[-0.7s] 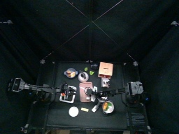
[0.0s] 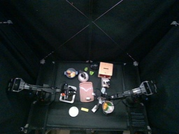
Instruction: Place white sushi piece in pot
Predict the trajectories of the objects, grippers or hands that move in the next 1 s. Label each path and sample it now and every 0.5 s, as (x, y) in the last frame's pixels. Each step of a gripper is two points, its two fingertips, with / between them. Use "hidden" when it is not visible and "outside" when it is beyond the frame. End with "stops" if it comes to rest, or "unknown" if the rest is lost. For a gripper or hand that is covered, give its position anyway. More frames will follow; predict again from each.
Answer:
right gripper: (98, 99)/(97, 97) (106, 103)/(106, 101) (108, 105)/(107, 103)

